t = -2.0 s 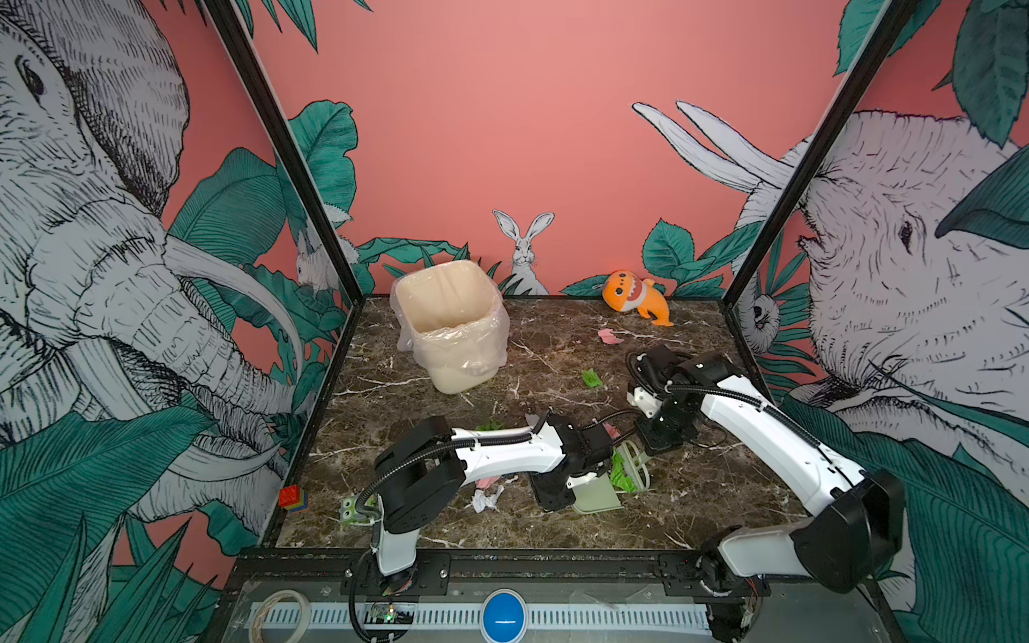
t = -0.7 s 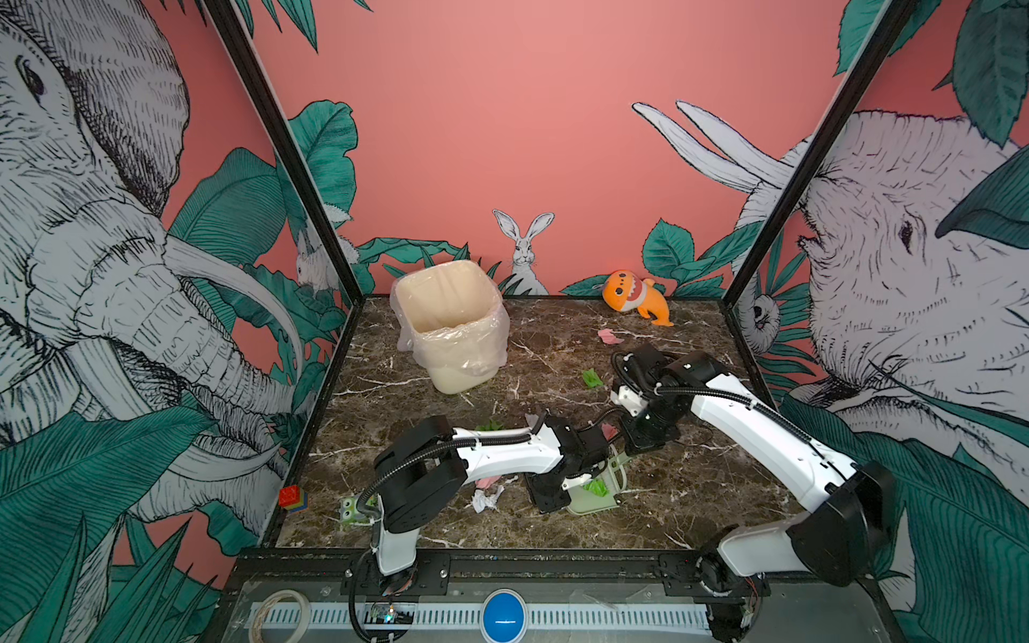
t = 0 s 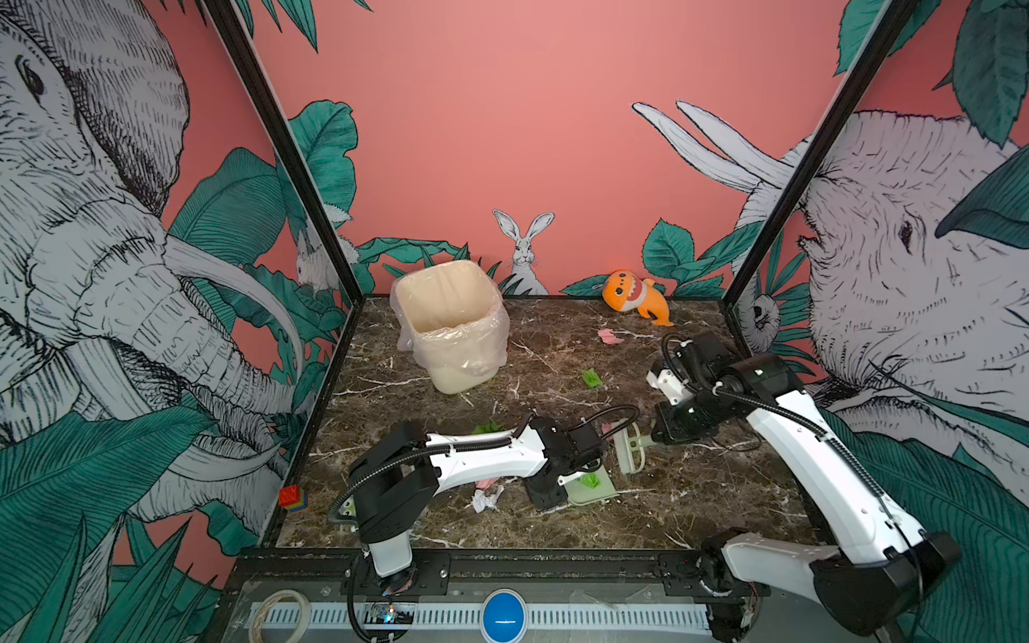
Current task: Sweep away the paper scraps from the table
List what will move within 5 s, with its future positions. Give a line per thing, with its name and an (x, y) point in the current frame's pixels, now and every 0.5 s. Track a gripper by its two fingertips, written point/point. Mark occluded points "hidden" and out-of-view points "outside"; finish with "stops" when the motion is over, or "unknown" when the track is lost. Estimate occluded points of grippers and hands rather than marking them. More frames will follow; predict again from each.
pale green dustpan: (587, 485) (579, 461) (556, 417) (526, 376) (482, 343) (440, 311) (427, 293) (424, 284) stops
pale green hand brush: (635, 447) (650, 429) (643, 425) (640, 423) (637, 423) (631, 424) stops
green paper scrap: (590, 479) (582, 460) (559, 418) (526, 381) (479, 348) (439, 321) hidden hidden hidden hidden hidden
robot's left gripper: (538, 490)/(541, 497) (530, 477)/(533, 483) (508, 449)/(513, 455) (478, 416)/(484, 421) (439, 385)/(446, 388) (398, 359)/(406, 361) (385, 330)/(392, 333) (387, 323)/(391, 329) (386, 307)/(389, 314) stops
robot's right gripper: (652, 439)/(653, 439) (670, 425)/(671, 425) (668, 422)/(668, 422) (663, 417)/(663, 417) (661, 418)/(662, 418) (656, 418)/(657, 418) stops

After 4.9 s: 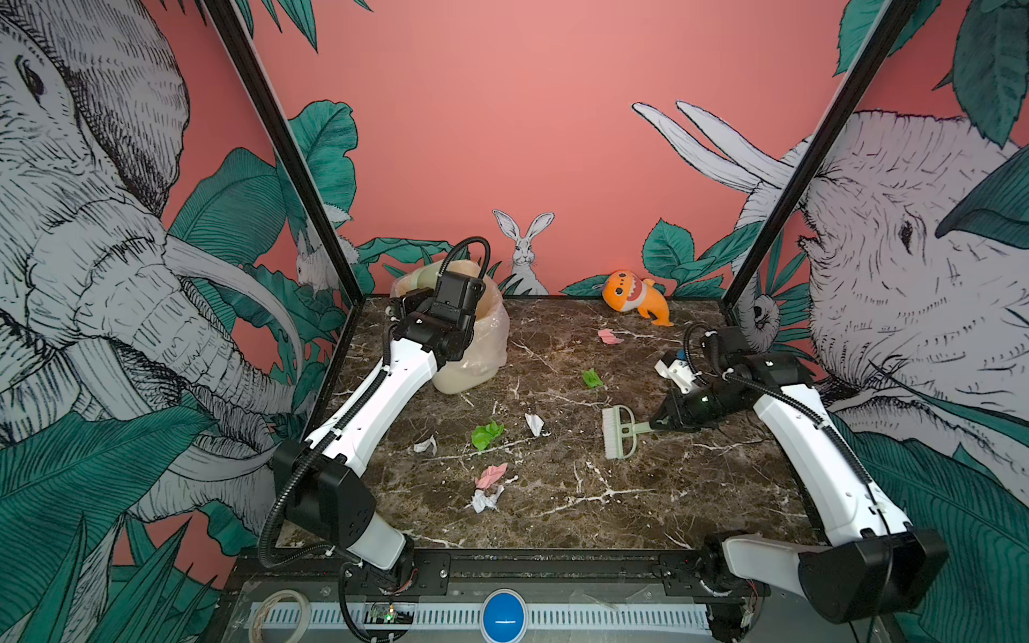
pale green dustpan: (421, 288) (445, 249) (528, 292) (544, 371) (557, 429) (569, 459) (572, 463) (579, 464) stops
pale green hand brush: (625, 429) (635, 428) (652, 419) (650, 419) (648, 420) (646, 417) (637, 412) (629, 414) (628, 418) (614, 428) (624, 429)
robot's left gripper: (391, 302)/(392, 309) (401, 283)/(405, 289) (478, 318)/(484, 324) (498, 414)/(503, 419) (514, 455)/(519, 460) (524, 473)/(528, 479) (525, 477)/(529, 483) (535, 474)/(538, 480) stops
robot's right gripper: (652, 424)/(652, 424) (659, 422)/(660, 422) (673, 412)/(674, 411) (669, 413)/(669, 413) (659, 411)/(660, 411) (656, 411)/(657, 411) (647, 396)/(648, 396) (636, 402)/(637, 401) (635, 404)/(635, 403) (623, 412)/(624, 412) (632, 413)/(632, 413)

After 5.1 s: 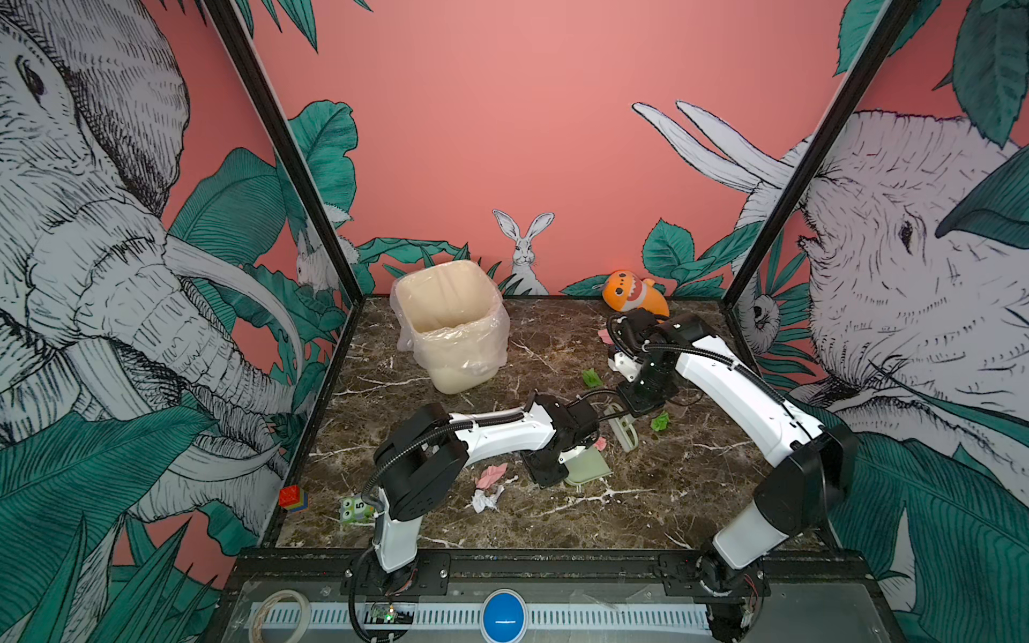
pale green dustpan: (580, 466) (580, 466) (580, 465) (582, 457) (580, 443) (563, 406) (527, 368) (463, 329) (431, 304) (423, 294) (423, 283)
pale green hand brush: (625, 429) (627, 439) (608, 452) (624, 435) (637, 420) (641, 417) (641, 415) (636, 416) (632, 417) stops
pink paper scrap: (598, 444) (598, 444) hidden hidden hidden hidden (521, 371) (461, 343) (430, 320) hidden hidden
robot's left gripper: (538, 474)/(541, 480) (536, 475)/(540, 481) (535, 475)/(538, 480) (539, 473)/(542, 479) (541, 458)/(545, 464) (532, 435)/(536, 440) (494, 404)/(500, 409) (423, 375)/(430, 378) (387, 342)/(395, 344) (382, 330)/(388, 333) (382, 317)/(387, 322)
robot's right gripper: (633, 414)/(633, 413) (630, 421)/(631, 421) (614, 436)/(614, 435) (623, 425)/(624, 425) (647, 410)/(648, 410) (660, 405)/(660, 405) (654, 407)/(655, 406) (649, 407)/(650, 406) stops

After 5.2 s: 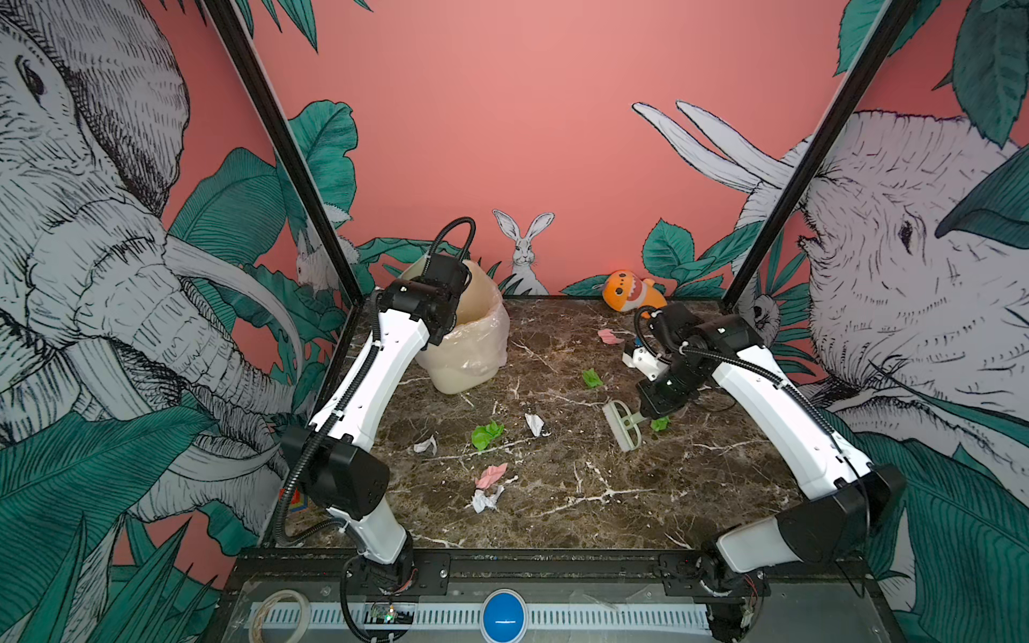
pale green dustpan: (424, 278) (423, 285) (424, 294) (427, 300) (429, 303) (428, 287) (446, 250) (519, 293) (568, 384) (584, 429) (582, 449)
pale green hand brush: (627, 423) (626, 424) (625, 423) (624, 426) (624, 426) (624, 427) (633, 422) (663, 406) (692, 406) (682, 411) (659, 418)
robot's left gripper: (386, 317)/(390, 322) (390, 310)/(392, 316) (399, 300)/(400, 307) (402, 296)/(402, 303) (405, 300)/(405, 306) (405, 294)/(405, 300) (384, 272)/(388, 278) (472, 327)/(477, 332) (523, 415)/(527, 420) (540, 452)/(544, 457) (539, 465)/(542, 471)
robot's right gripper: (643, 412)/(643, 412) (641, 414)/(642, 414) (641, 413)/(641, 413) (640, 415)/(641, 415) (641, 416)/(642, 416) (643, 418)/(643, 418) (647, 415)/(648, 415) (675, 399)/(676, 398) (696, 395)/(697, 395) (685, 402)/(685, 402) (667, 408)/(667, 408)

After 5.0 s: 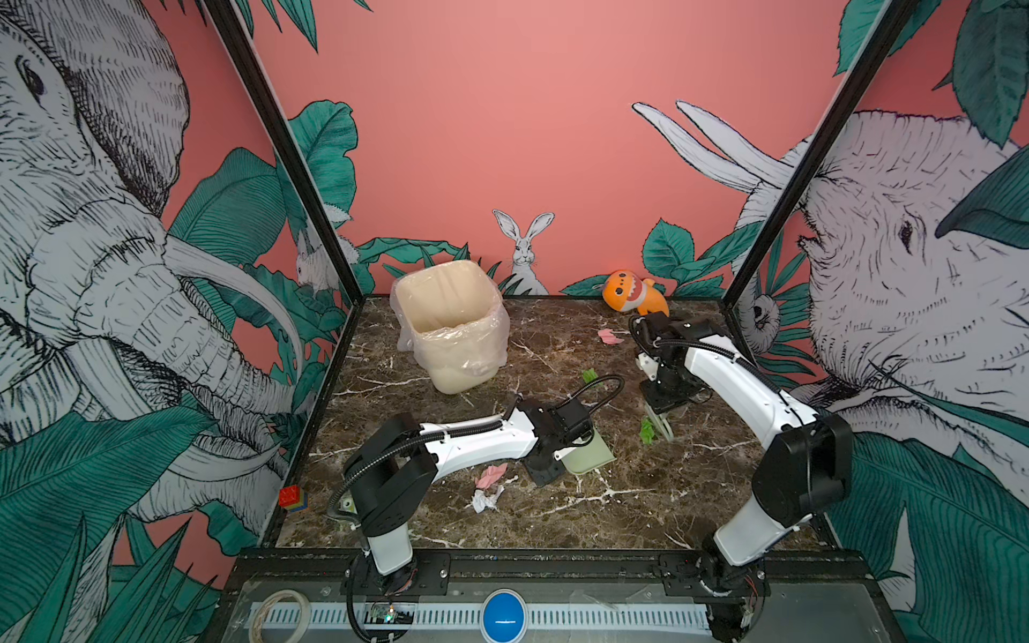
pale green dustpan: (582, 450) (584, 461) (588, 465) (589, 467) (587, 468) (587, 466) (590, 461) (592, 448) (579, 403) (536, 360) (474, 326)
pale green hand brush: (658, 418) (646, 419) (647, 423) (647, 437) (636, 443) (618, 445) (629, 440) (646, 434) (649, 432) (637, 429) (629, 421)
green paper scrap: (648, 429) (629, 446) (625, 448) (625, 448) (619, 451) (599, 459) (599, 456) (601, 442) (586, 402) (537, 364) (474, 333)
robot's left gripper: (539, 466)/(542, 471) (538, 470)/(541, 476) (543, 477)/(546, 483) (544, 478)/(547, 484) (543, 478)/(546, 484) (542, 479)/(545, 484) (545, 477)/(548, 483) (549, 464)/(553, 469) (537, 430)/(541, 435) (497, 400)/(503, 404) (437, 367)/(444, 369)
robot's right gripper: (664, 409)/(665, 409) (646, 414)/(646, 414) (654, 412)/(654, 412) (651, 426)/(652, 426) (643, 431)/(644, 431) (621, 436)/(622, 436) (639, 432)/(639, 432) (660, 426)/(660, 426) (663, 425)/(663, 425) (652, 419)/(653, 419) (646, 413)/(647, 413)

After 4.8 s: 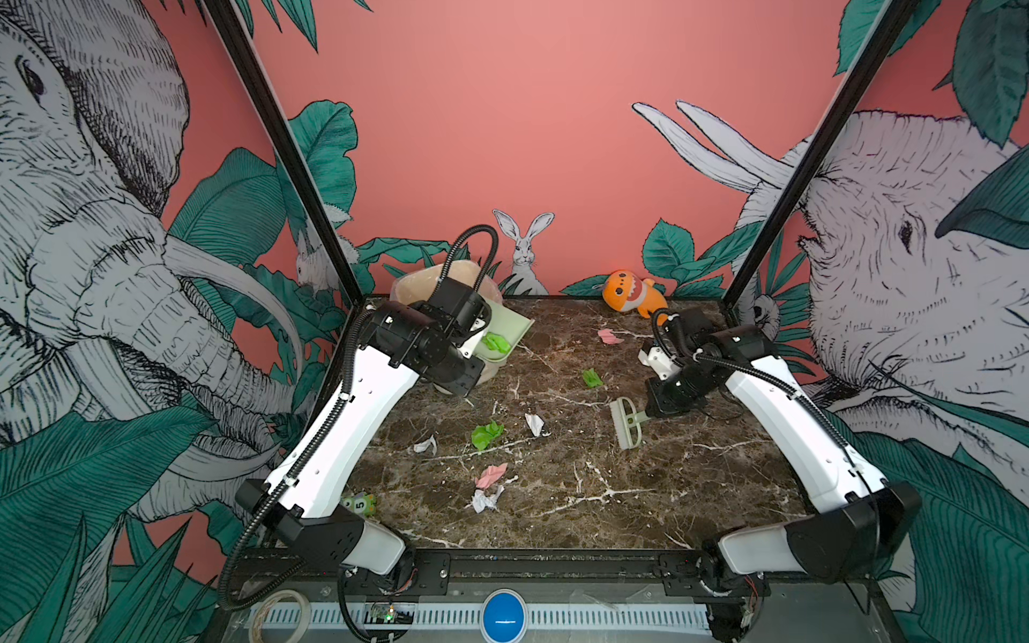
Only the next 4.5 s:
pale green dustpan: (497, 338) (428, 302) (426, 291) (420, 285) (424, 277) (422, 285) (433, 267) (507, 252) (575, 337) (573, 382)
pale green hand brush: (630, 421) (627, 421) (627, 420) (626, 422) (623, 420) (622, 420) (623, 419) (637, 409) (642, 389) (630, 365)
green paper scrap: (497, 342) (429, 313) (428, 302) hidden hidden hidden hidden hidden hidden hidden
robot's left gripper: (460, 377)/(466, 380) (404, 350)/(412, 351) (393, 331)/(400, 333) (379, 317)/(385, 321) (386, 304)/(389, 309) (390, 296)/(391, 302) (384, 288)/(386, 294) (458, 286)/(462, 292) (526, 365)/(530, 371) (536, 408)/(539, 413)
robot's right gripper: (648, 412)/(649, 412) (643, 411)/(644, 411) (643, 410)/(644, 410) (642, 410)/(642, 410) (641, 408)/(641, 408) (640, 409)/(641, 408) (640, 409)/(640, 408) (651, 399)/(652, 399) (654, 380)/(655, 380) (640, 356)/(640, 356)

